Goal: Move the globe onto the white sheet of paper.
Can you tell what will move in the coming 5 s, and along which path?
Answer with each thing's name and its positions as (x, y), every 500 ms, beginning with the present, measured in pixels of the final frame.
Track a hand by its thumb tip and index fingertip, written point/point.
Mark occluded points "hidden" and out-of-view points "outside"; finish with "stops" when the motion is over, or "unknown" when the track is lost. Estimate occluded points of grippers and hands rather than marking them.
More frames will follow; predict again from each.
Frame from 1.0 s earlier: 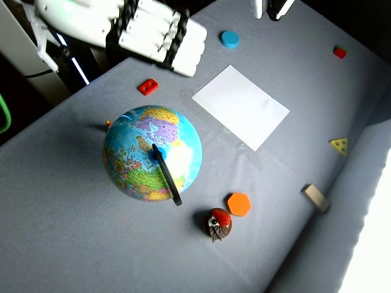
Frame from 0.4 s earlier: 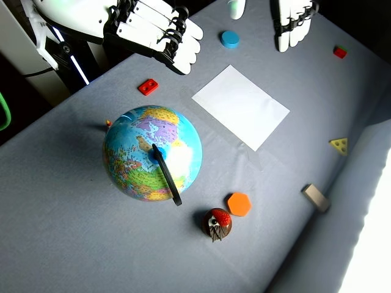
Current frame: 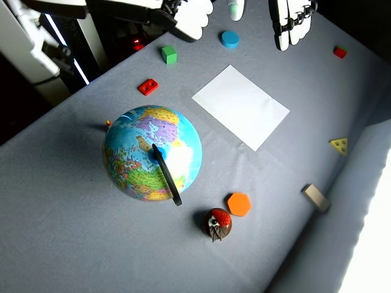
globe on black stand: (153, 154) (153, 154) (153, 154) (153, 154) (153, 154) (153, 154) (153, 154) (153, 154) (154, 153) (164, 149) (185, 136)
left white robot hand: (165, 0)/(211, 2) (133, 27)/(194, 62) (93, 106)/(152, 199) (57, 177)/(98, 272) (46, 198)/(85, 268) (58, 157)/(113, 194) (68, 169)/(128, 191) (73, 176)/(132, 187) (84, 173)/(142, 180) (100, 169)/(156, 172) (117, 159)/(171, 160)
right white robot hand: (235, 20)/(283, 49) (212, 22)/(261, 51) (204, 40)/(247, 72) (189, 47)/(227, 84) (184, 59)/(221, 97) (192, 60)/(228, 100) (182, 53)/(215, 95) (161, 51)/(196, 90) (148, 55)/(184, 91) (159, 63)/(195, 93) (167, 67)/(203, 94)

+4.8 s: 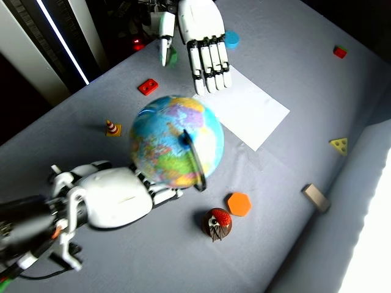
globe on black stand: (177, 142) (201, 121) (219, 106) (235, 91) (240, 85) (246, 78) (250, 71) stops
left white robot hand: (111, 164)/(165, 164) (131, 148)/(184, 149) (149, 135)/(200, 134) (166, 123)/(215, 121) (173, 115)/(219, 114) (180, 107)/(223, 108) (185, 100)/(225, 102) (171, 100)/(215, 107) (155, 83)/(207, 108) (152, 74)/(204, 119) (162, 80)/(204, 142)
right white robot hand: (164, 65)/(200, 95) (173, 70)/(209, 93) (172, 69)/(207, 92) (171, 67)/(206, 91) (170, 66)/(206, 91) (170, 65)/(206, 91) (169, 64)/(205, 91) (162, 58)/(200, 87) (142, 52)/(183, 86) (130, 49)/(173, 87) (132, 49)/(175, 88)

